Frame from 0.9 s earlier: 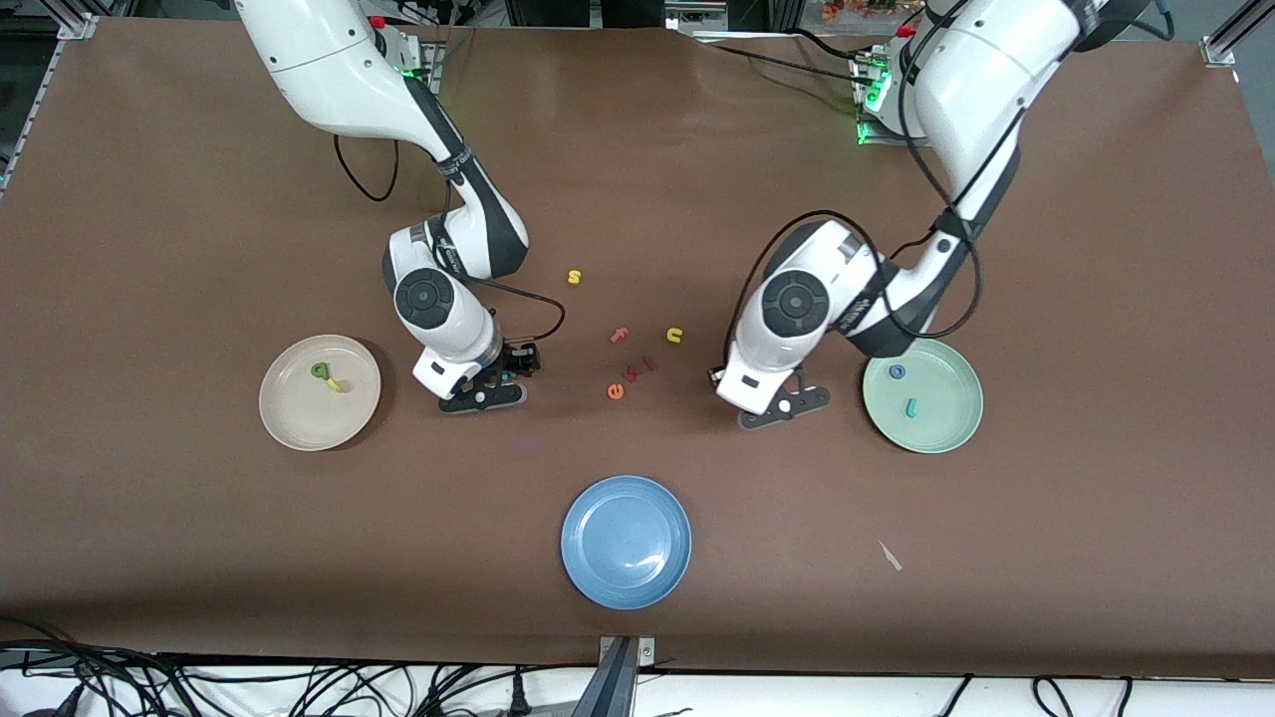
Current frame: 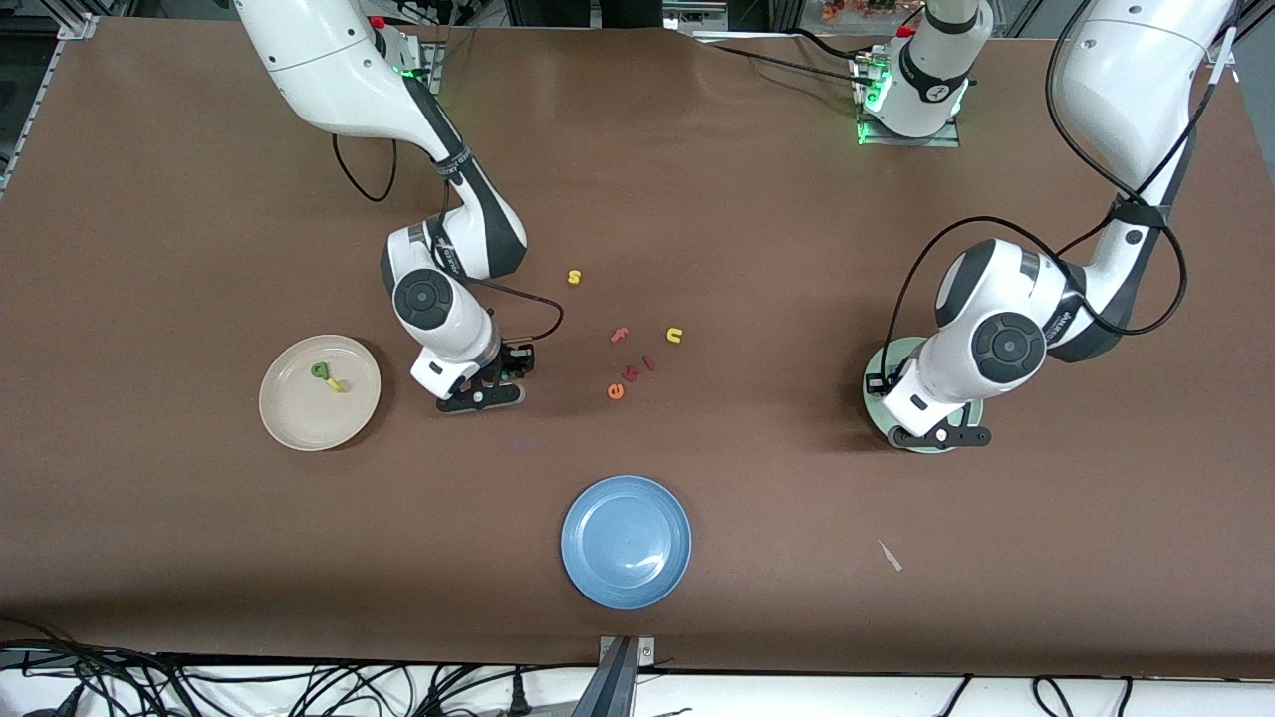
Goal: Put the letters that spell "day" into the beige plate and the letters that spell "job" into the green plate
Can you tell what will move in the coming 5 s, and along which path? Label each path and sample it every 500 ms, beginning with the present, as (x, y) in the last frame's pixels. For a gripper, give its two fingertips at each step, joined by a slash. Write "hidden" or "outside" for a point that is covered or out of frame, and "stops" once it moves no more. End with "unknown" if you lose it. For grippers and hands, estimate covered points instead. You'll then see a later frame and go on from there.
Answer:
robot's left gripper: (886, 390)/(901, 390) (918, 376)/(933, 377) (930, 381)/(944, 382) (911, 382)/(960, 387) (934, 379)/(999, 388) (962, 373)/(1036, 383) (959, 366)/(1031, 378) (996, 323)/(1068, 338) (997, 280)/(1073, 295) (1007, 259)/(1084, 272) (1010, 254)/(1089, 267)
robot's right gripper: (491, 378)/(520, 373) (496, 375)/(521, 372) (503, 374)/(521, 371) (506, 373)/(519, 372) (473, 381)/(487, 379) (385, 394)/(399, 390) (337, 396)/(352, 391) (328, 398)/(363, 387) (319, 397)/(373, 378) (320, 367)/(378, 353) (304, 328)/(367, 312)

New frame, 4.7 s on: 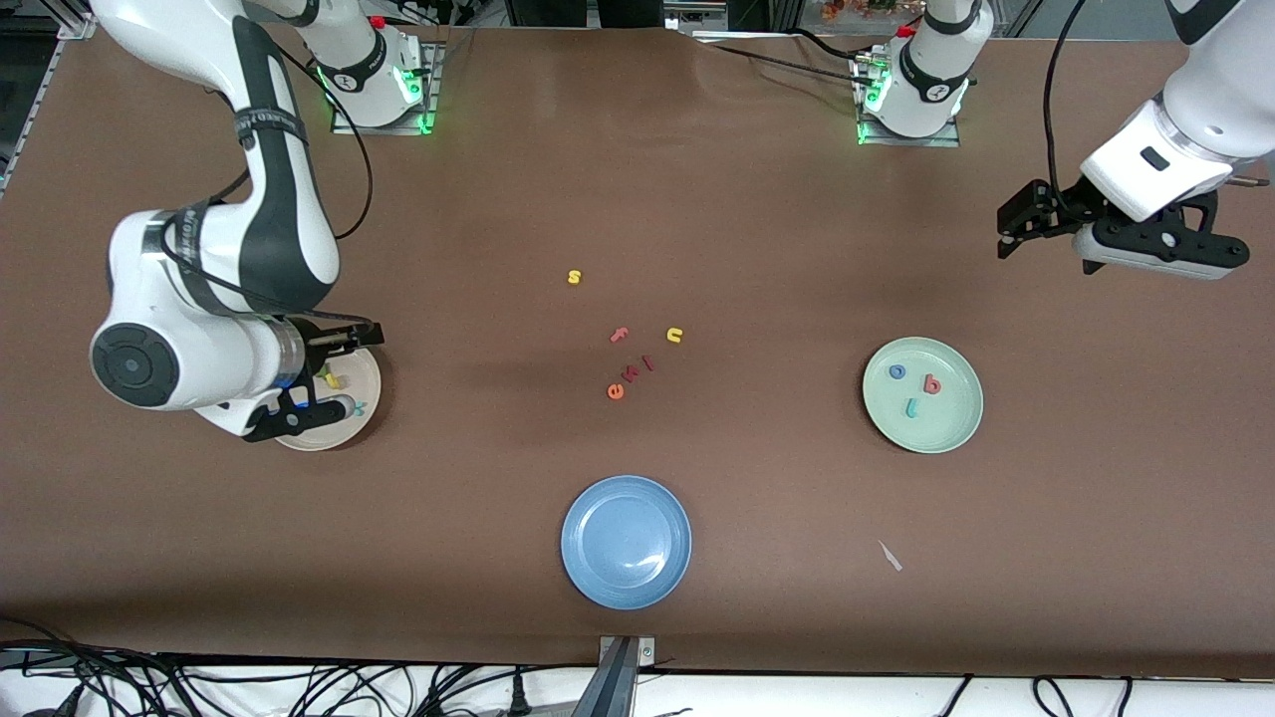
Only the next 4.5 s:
robot's left gripper: (1003, 251)/(1081, 266) (1010, 252)/(1088, 265) (1012, 246)/(1090, 258) (1032, 228)/(1114, 240) (1041, 227)/(1126, 238) (1029, 223)/(1114, 237) (1039, 232)/(1126, 244) stops
robot's right gripper: (313, 350)/(373, 336) (284, 320)/(348, 303) (210, 319)/(283, 301) (163, 306)/(239, 291) (125, 272)/(205, 261) (92, 253)/(175, 248) (83, 250)/(164, 251) (102, 254)/(182, 253) stops

